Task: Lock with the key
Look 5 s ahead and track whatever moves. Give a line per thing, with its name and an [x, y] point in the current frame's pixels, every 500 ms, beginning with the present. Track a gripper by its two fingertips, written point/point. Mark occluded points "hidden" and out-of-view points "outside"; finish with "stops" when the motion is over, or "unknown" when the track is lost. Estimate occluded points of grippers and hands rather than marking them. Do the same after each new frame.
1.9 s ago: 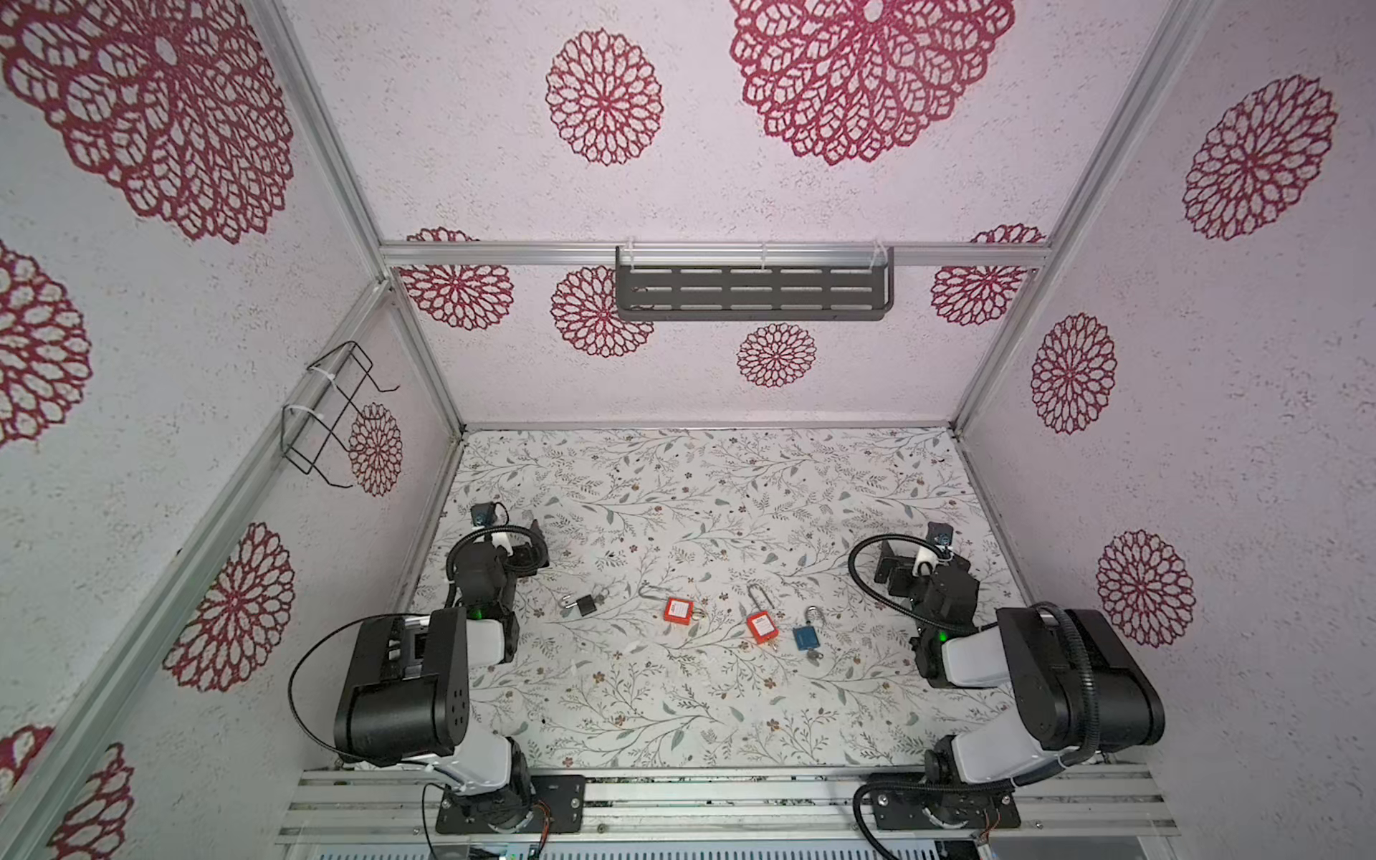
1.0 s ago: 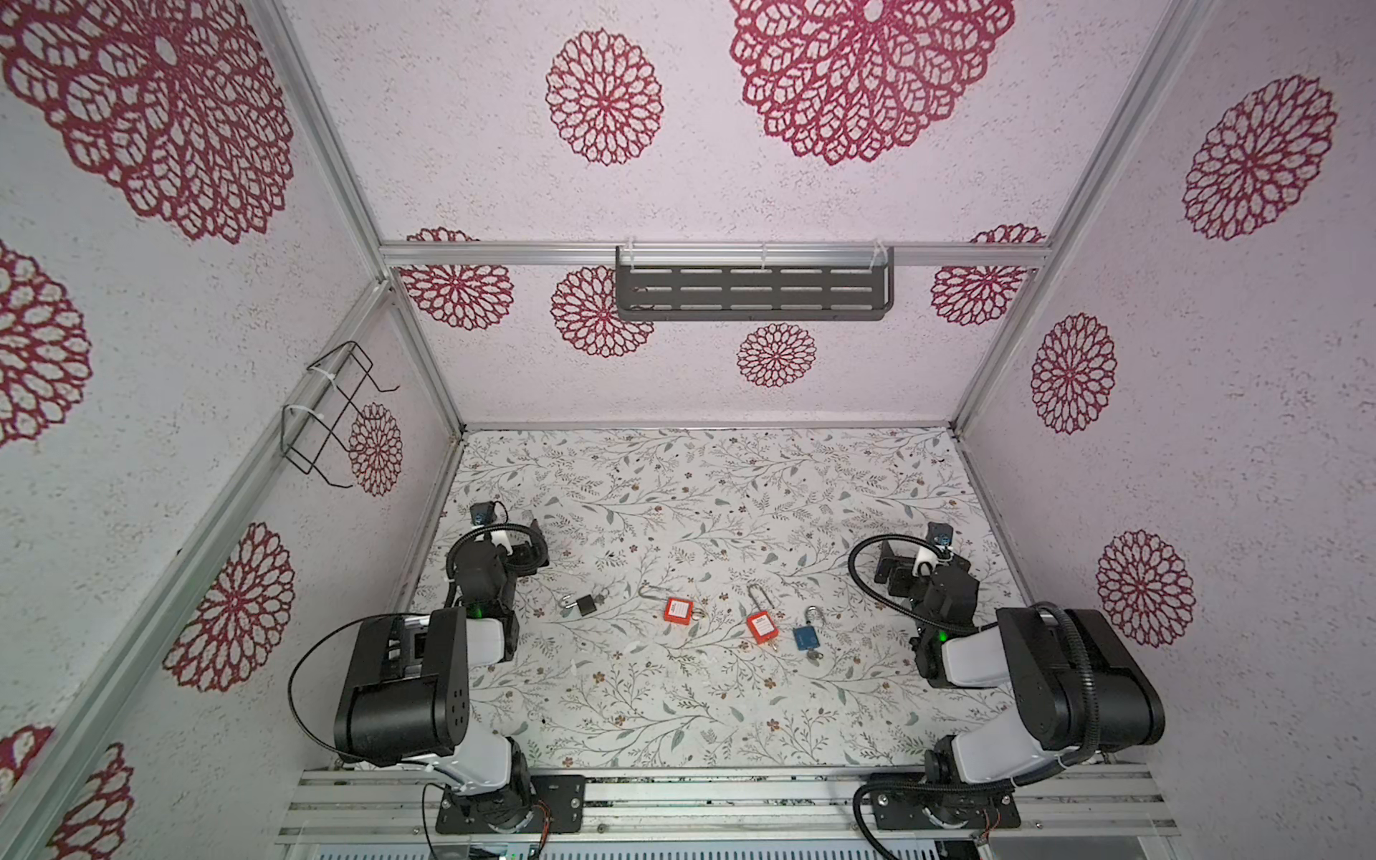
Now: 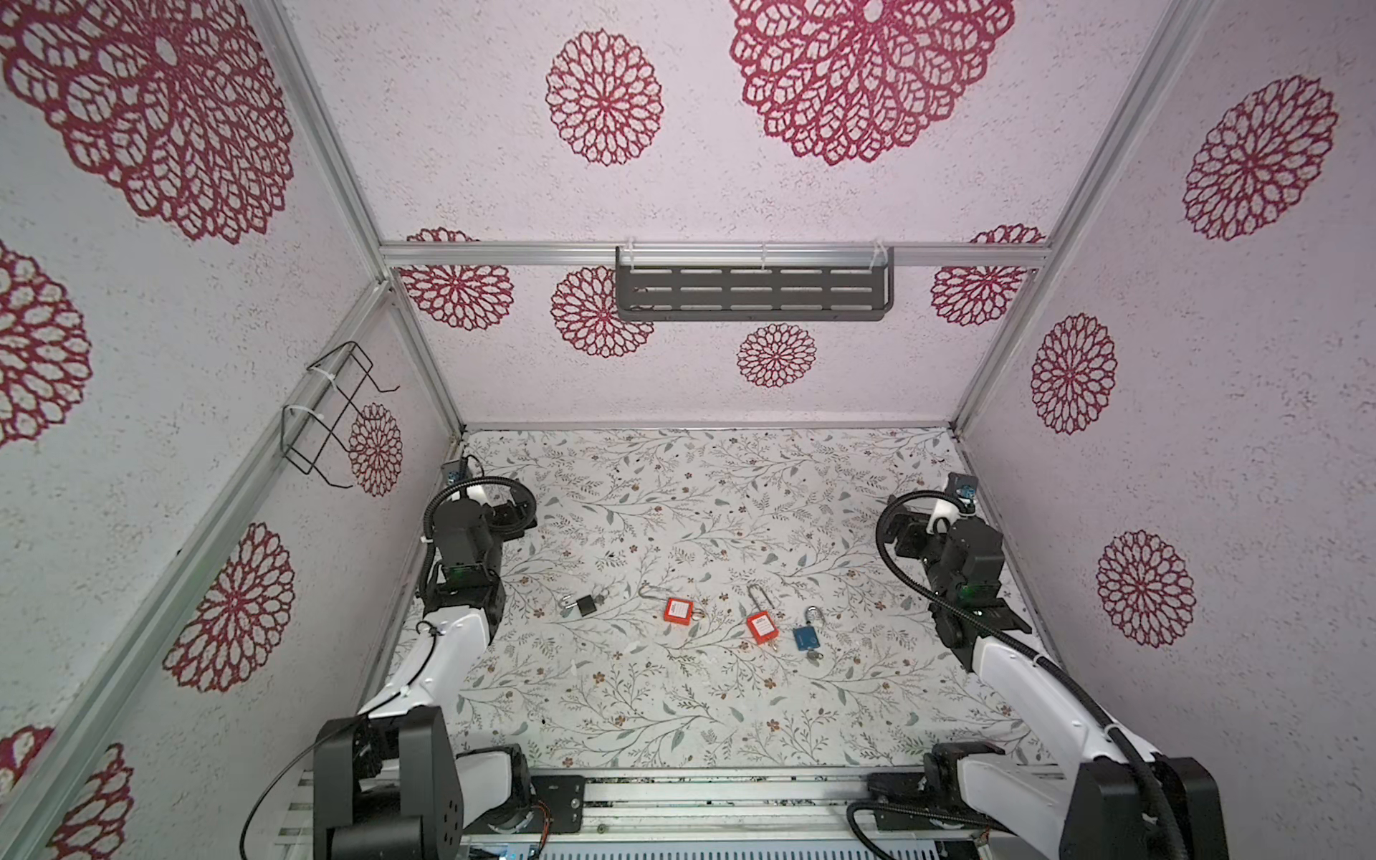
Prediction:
blue padlock: [808, 632] [808, 632] [808, 632] hidden hidden hidden hidden hidden hidden [755, 565] [746, 565]
robot's left gripper: [463, 497]/[518, 483] [539, 501]/[589, 488] [567, 513]/[617, 503] [572, 515]/[623, 507] [573, 519]/[624, 512] [576, 521]/[627, 515] [575, 520]/[627, 514] [579, 505]/[632, 504] [614, 484]/[652, 504] [662, 480]/[677, 511] [691, 512]/[694, 538]
robot's right gripper: [890, 499]/[943, 507] [821, 571]/[860, 573] [817, 624]/[850, 626] [802, 638]/[831, 639] [796, 643]/[824, 643] [794, 644]/[821, 642] [795, 643]/[815, 640] [788, 599]/[807, 593] [778, 564]/[793, 551] [762, 561]/[771, 543] [744, 581]/[749, 562]

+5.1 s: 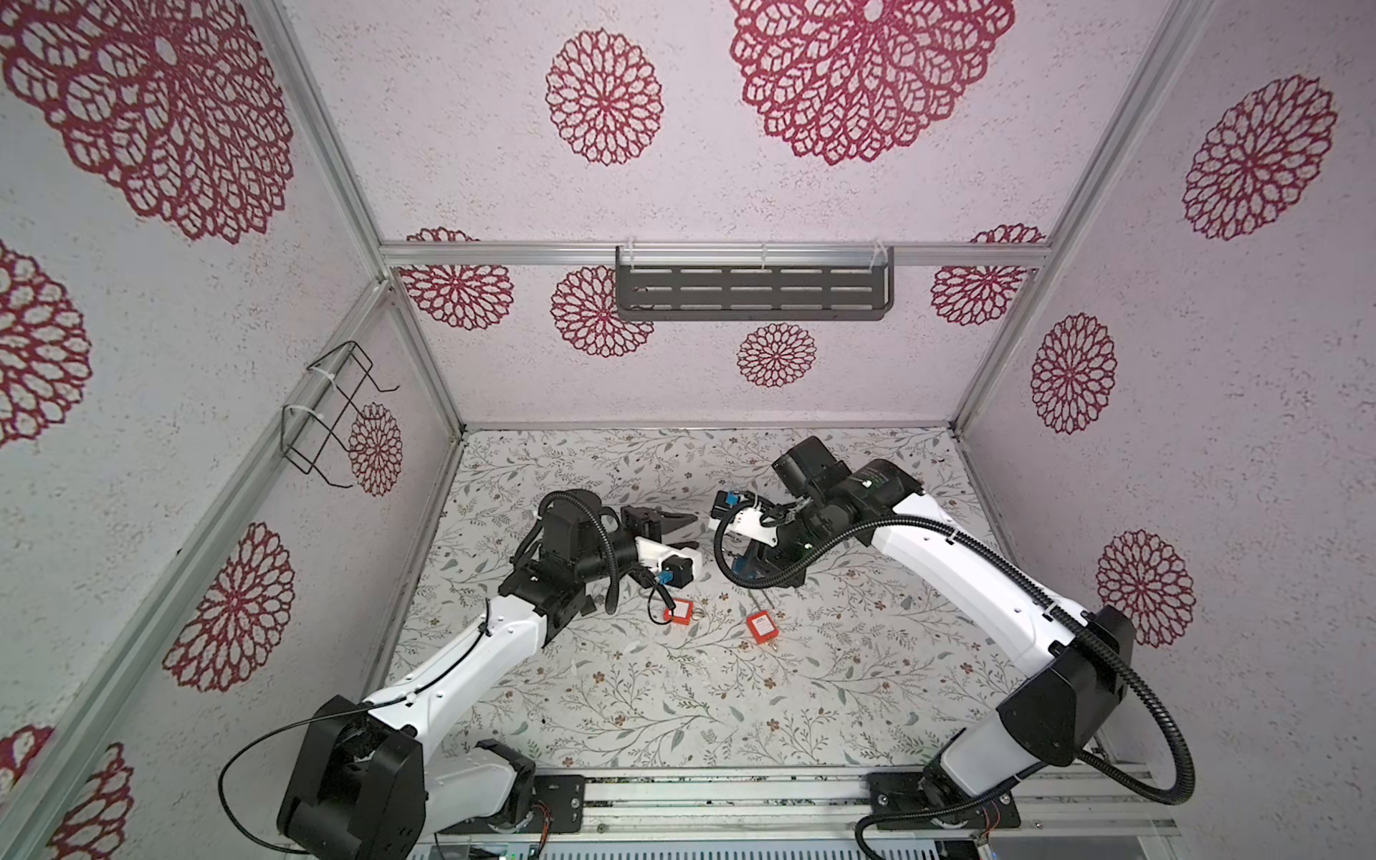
robot's left gripper: [695, 518]/[696, 543] [710, 537]/[707, 557] [718, 543]/[714, 557] [718, 556]/[717, 559] [714, 559]/[713, 563] [715, 560]/[715, 564] stops
robot's right gripper: [742, 581]/[747, 562] [738, 586]/[742, 568] [738, 590]/[741, 572] [738, 592]/[742, 575] [743, 586]/[752, 550] [772, 580]/[784, 541] [755, 575]/[764, 546] [750, 576]/[754, 558] stops

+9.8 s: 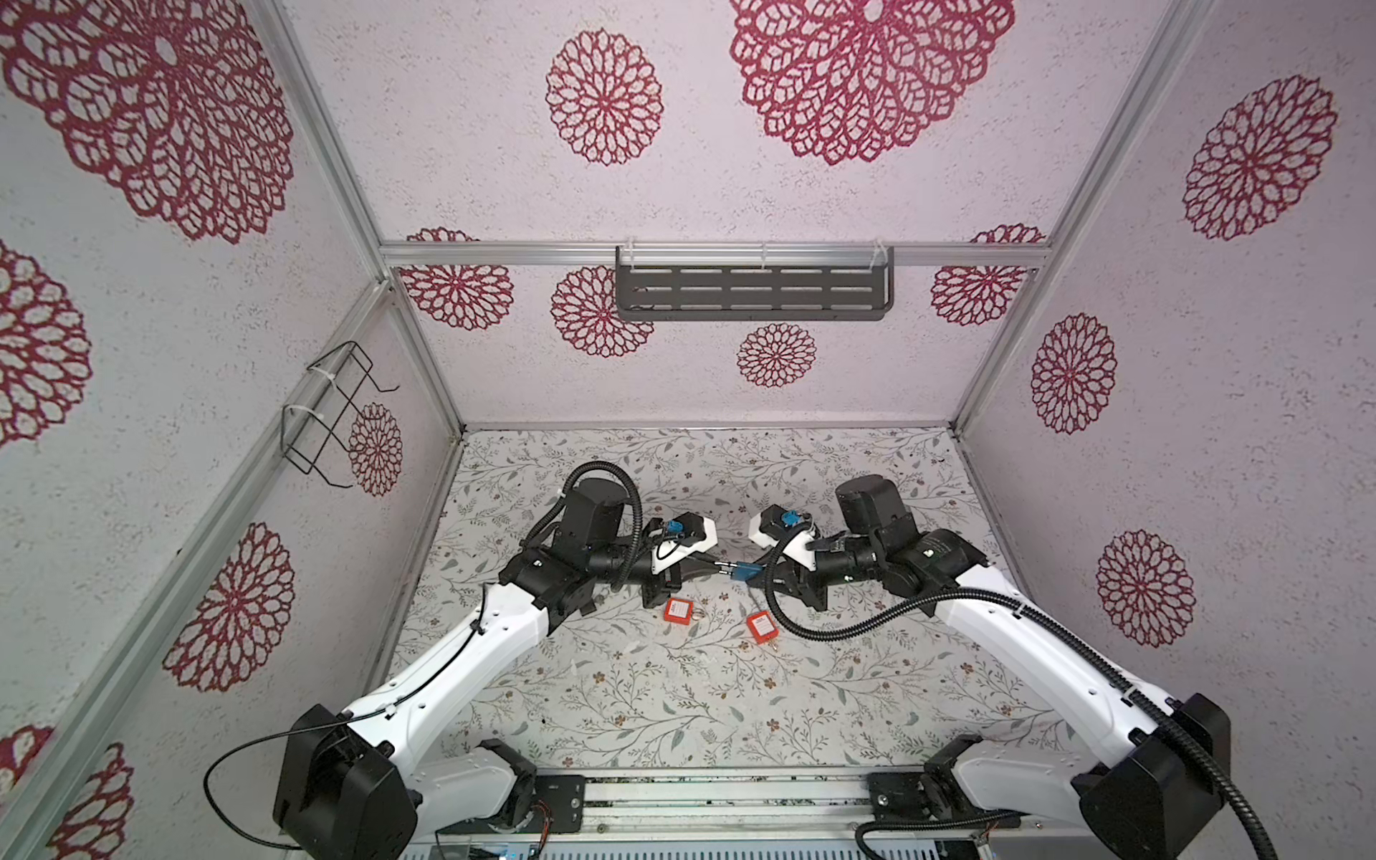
robot's right gripper: [747, 581]/[748, 572] [747, 581]/[748, 573] [744, 578]/[745, 570] [743, 584]/[743, 576] [740, 580]/[740, 572] [739, 581]/[739, 572] [738, 577]/[739, 568] [738, 570]/[739, 562] [739, 560]/[740, 553] stops

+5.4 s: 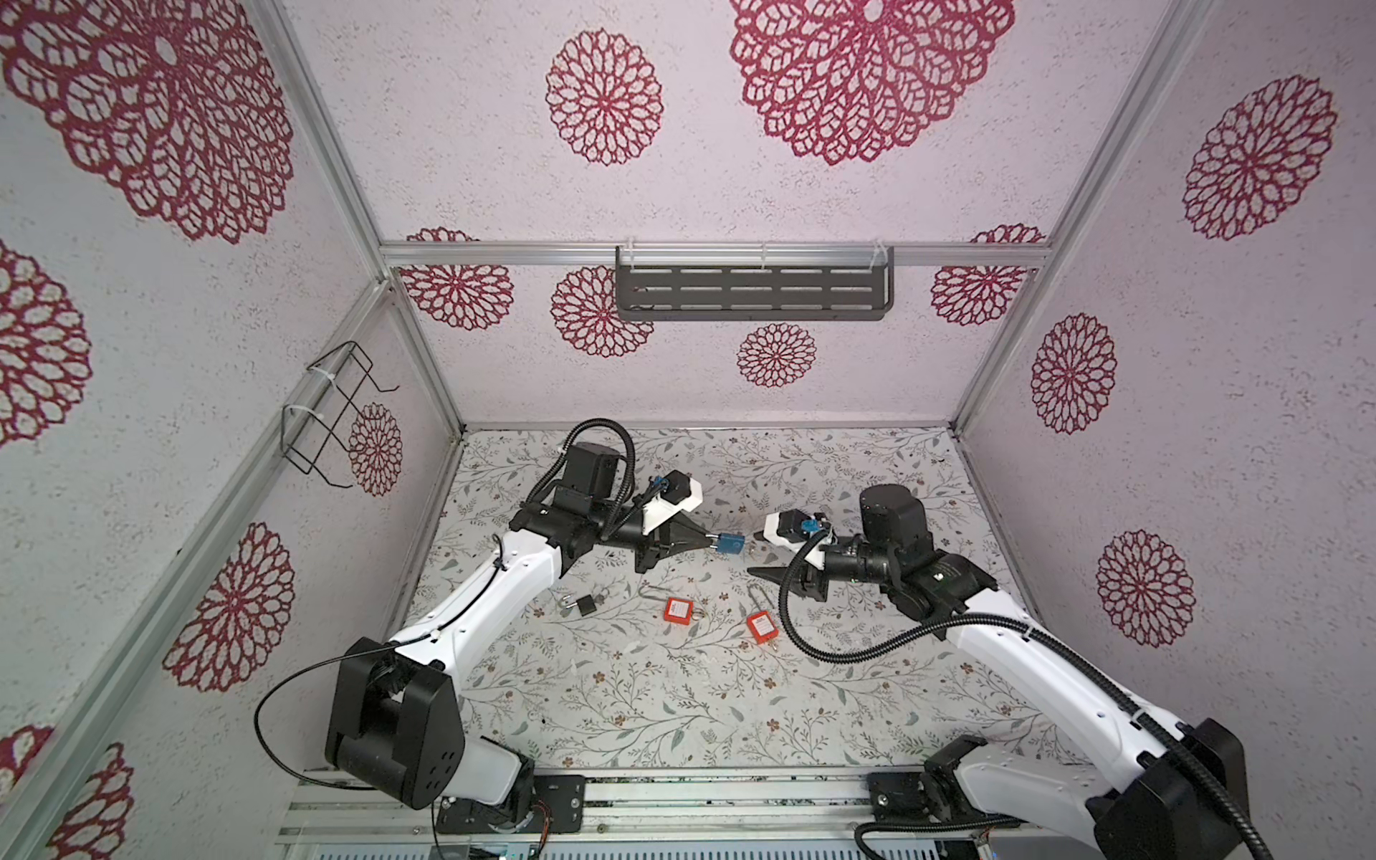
robot's right gripper: [749, 571]/[754, 539] [764, 577]/[769, 558] [764, 567]/[769, 551] [764, 571]/[767, 560] [760, 570]/[760, 567] [759, 572]/[760, 570] [760, 573]/[760, 572] [762, 579]/[762, 578] [778, 586]/[778, 585] [816, 560]/[817, 559] [832, 564]/[833, 564]

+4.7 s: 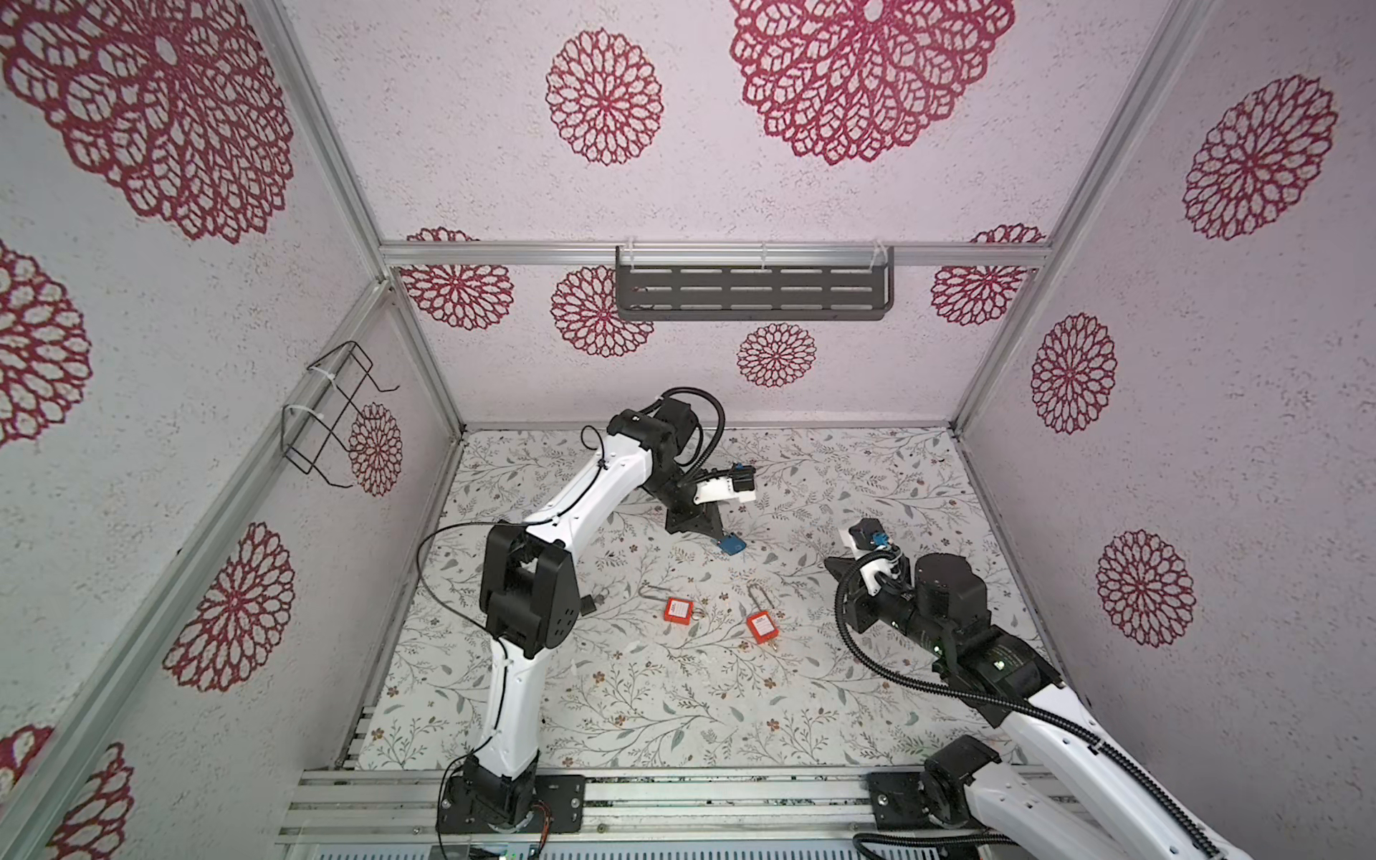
blue padlock: [729, 542] [733, 566] [724, 577] [716, 577] [716, 572] [717, 566] [721, 561] stops
robot's left gripper: [721, 533]/[721, 536] [731, 559]/[731, 562] [719, 568]/[719, 571] [712, 567]/[712, 570] [713, 559]/[713, 564] [715, 547]/[715, 553] [717, 542]/[717, 549] [723, 538]/[723, 546] [721, 530]/[722, 541] [709, 482]/[716, 510] [652, 477]/[671, 497]
robot's right gripper: [827, 562]/[828, 562] [830, 566]/[831, 565] [823, 573]/[824, 573] [821, 574]/[822, 573] [818, 573]/[818, 572] [818, 574]/[818, 574] [818, 574]/[818, 574] [815, 576]/[815, 576] [810, 582]/[811, 582] [800, 574]/[801, 574] [769, 546]/[770, 546]

